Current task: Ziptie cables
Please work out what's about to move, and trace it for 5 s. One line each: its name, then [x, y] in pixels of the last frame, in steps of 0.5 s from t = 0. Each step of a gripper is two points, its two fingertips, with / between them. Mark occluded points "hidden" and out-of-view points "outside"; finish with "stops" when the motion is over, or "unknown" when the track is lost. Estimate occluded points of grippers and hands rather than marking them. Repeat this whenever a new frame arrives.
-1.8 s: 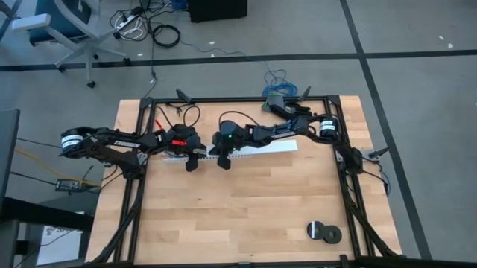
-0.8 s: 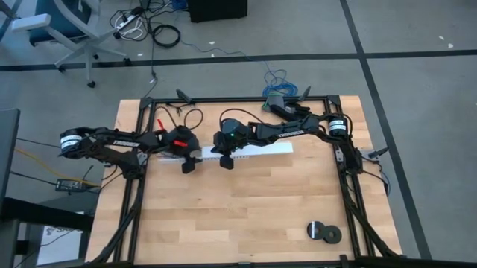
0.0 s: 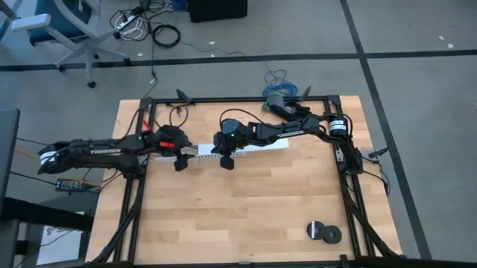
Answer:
white cable duct cover: [244, 146] [244, 145] [249, 142] [254, 143] [256, 144] [253, 144] stops
white slotted cable duct: [201, 153] [201, 153] [207, 152] [212, 152] stops
robot's left gripper: [192, 145]/[195, 156] [192, 146]/[195, 157] [198, 146]/[201, 156] [206, 147]/[207, 157] [208, 145]/[210, 155] [208, 146]/[209, 155] [207, 146]/[209, 156] [206, 143]/[208, 155] [197, 148]/[200, 159] [196, 147]/[199, 159] [200, 147]/[203, 159]
robot's right gripper: [211, 152]/[211, 152] [211, 153]/[211, 153] [216, 150]/[216, 150] [223, 148]/[223, 148] [222, 145]/[222, 145] [216, 151]/[216, 151] [214, 146]/[214, 146] [216, 146]/[216, 146] stops

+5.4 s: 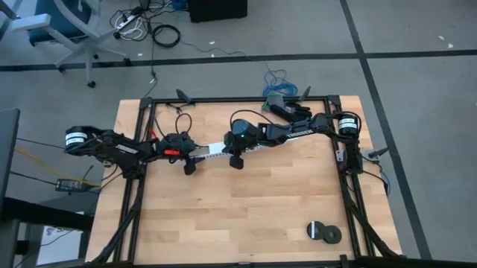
white cable duct cover: [253, 141] [253, 140] [253, 141] [251, 142] [244, 144] [244, 144] [244, 144] [244, 144] [244, 143] [248, 144] [260, 148]
white slotted cable duct: [217, 152] [217, 152] [217, 152] [217, 152] [217, 152] [217, 152] [217, 152] [217, 152] [217, 152] [219, 151] [235, 153]
robot's left gripper: [203, 148]/[205, 159] [203, 148]/[205, 158] [203, 149]/[205, 158] [203, 149]/[205, 159] [204, 150]/[206, 159] [203, 148]/[206, 161] [198, 149]/[201, 161] [193, 149]/[197, 162] [192, 150]/[196, 161] [196, 150]/[198, 159] [208, 152]/[209, 161]
robot's right gripper: [222, 151]/[222, 151] [222, 148]/[222, 148] [210, 153]/[210, 153] [226, 152]/[226, 152] [209, 149]/[209, 149] [210, 150]/[210, 150] [211, 151]/[211, 151] [213, 152]/[213, 152] [216, 154]/[216, 154] [220, 151]/[220, 151] [241, 146]/[241, 146]

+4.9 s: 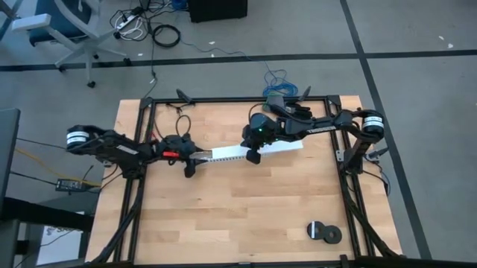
white cable duct cover: [257, 148] [274, 150] [270, 150] [270, 149] [270, 149] [270, 149] [270, 149] [270, 148] [269, 147] stops
white slotted cable duct: [233, 153] [247, 154] stops
robot's left gripper: [204, 152]/[206, 161] [223, 150]/[224, 159] [226, 149]/[227, 158] [226, 149]/[227, 158] [224, 146]/[225, 159] [215, 146]/[217, 159] stops
robot's right gripper: [240, 145]/[240, 145] [245, 150]/[245, 150] [242, 157]/[242, 157] [231, 147]/[231, 147] [232, 147]/[232, 147] [231, 147]/[231, 147] [233, 148]/[233, 148] [245, 153]/[245, 153] [224, 155]/[224, 155] [239, 149]/[239, 149] [221, 147]/[221, 147]

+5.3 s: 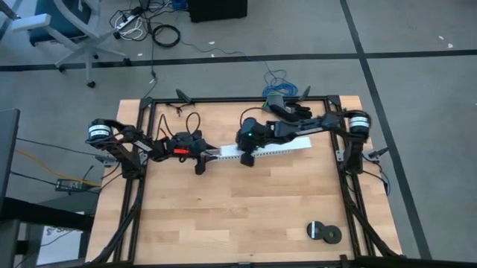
robot's right gripper: [238, 148]/[238, 148] [217, 149]/[217, 149] [221, 147]/[221, 147] [222, 148]/[222, 148] [222, 147]/[222, 147] [223, 148]/[223, 148] [223, 148]/[223, 148] [223, 148]/[223, 148] [224, 149]/[224, 149] [230, 149]/[230, 149] [216, 154]/[216, 154]

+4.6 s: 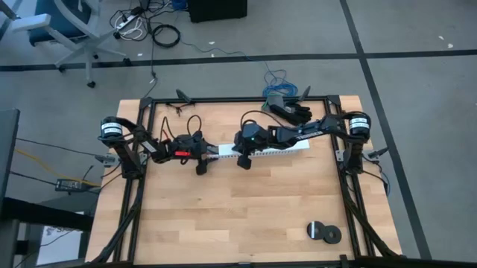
white cable duct cover: [264, 146] [263, 145] [261, 145] [259, 146] [257, 146] [255, 146] [254, 146] [254, 146] [253, 146] [253, 144] [252, 141]
robot's right gripper: [232, 149]/[232, 149] [216, 153]/[216, 153] [228, 155]/[228, 155] [219, 149]/[219, 149] [217, 153]/[217, 153] [235, 147]/[235, 147] [215, 152]/[215, 152] [231, 150]/[231, 150] [216, 151]/[216, 151] [223, 153]/[223, 153] [221, 151]/[221, 151]

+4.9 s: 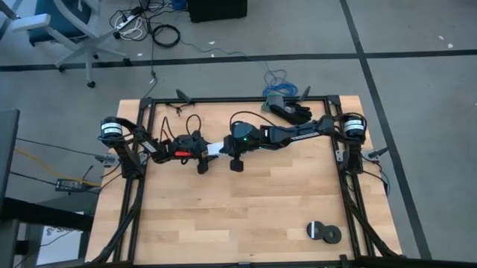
robot's left gripper: [216, 146]/[218, 157] [216, 147]/[218, 158] [212, 142]/[215, 154] [203, 141]/[205, 152] [201, 137]/[203, 148] [194, 134]/[197, 145] [185, 134]/[189, 144] [179, 133]/[184, 143] [178, 130]/[183, 140] [176, 127]/[181, 138] [181, 129]/[186, 139]
robot's right gripper: [219, 151]/[219, 151] [226, 150]/[226, 150] [232, 151]/[232, 151] [242, 147]/[242, 147] [267, 137]/[267, 137] [277, 135]/[277, 135] [283, 136]/[283, 136] [293, 140]/[293, 140] [298, 136]/[298, 136] [301, 135]/[301, 135] [301, 138]/[301, 138]

